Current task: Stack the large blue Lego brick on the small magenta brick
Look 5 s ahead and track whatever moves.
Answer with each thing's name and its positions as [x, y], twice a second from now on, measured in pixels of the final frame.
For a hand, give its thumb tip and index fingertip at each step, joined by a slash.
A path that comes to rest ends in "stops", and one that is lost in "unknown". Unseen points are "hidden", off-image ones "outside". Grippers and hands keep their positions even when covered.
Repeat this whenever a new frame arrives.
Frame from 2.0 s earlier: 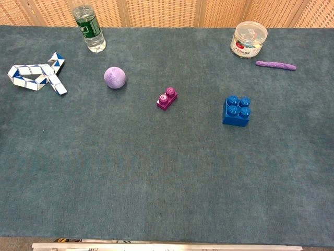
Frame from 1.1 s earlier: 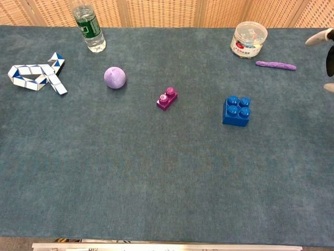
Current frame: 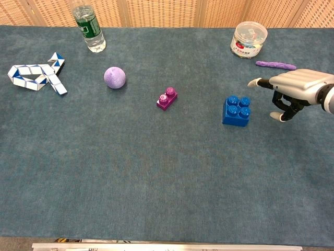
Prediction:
large blue Lego brick: [236, 111] [236, 111] [235, 117] [236, 119] [236, 119] [236, 119] [236, 119] [236, 118] [234, 117] [233, 115] [223, 105]
white five-fingered robot hand: [270, 115]/[248, 85] [268, 134]/[240, 96] [269, 143]/[240, 102] [275, 143]/[247, 100] [268, 124]/[237, 80] [260, 122]/[223, 86] [258, 126]/[219, 95] [250, 127]/[211, 97] [246, 126]/[211, 97] [245, 122]/[222, 102] [235, 113]/[213, 91]

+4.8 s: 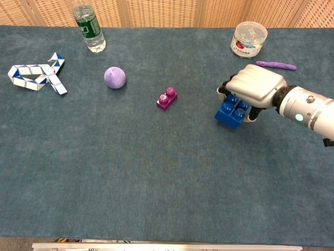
large blue Lego brick: [232, 111] [210, 95] [190, 85] [187, 88] [177, 91] [174, 92] [175, 91] [174, 92] [174, 93] [172, 94] [171, 95]
white five-fingered robot hand: [244, 119]/[221, 98] [222, 104]/[200, 80] [204, 93]/[179, 71] [199, 94]/[176, 76] [189, 96]/[167, 80] [186, 96]/[164, 81] [187, 96]/[166, 80] [186, 97]/[165, 81] [185, 99]/[165, 81] [183, 100]/[163, 82] [183, 101]/[163, 82]

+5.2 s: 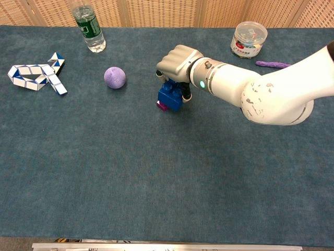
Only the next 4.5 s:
white five-fingered robot hand: [183, 100]/[164, 82] [184, 102]/[164, 84] [186, 103]/[166, 86] [186, 104]/[166, 87] [186, 104]/[164, 85] [185, 103]/[154, 75] [194, 83]/[160, 44] [261, 64]/[248, 39] [323, 71]/[315, 40] outside

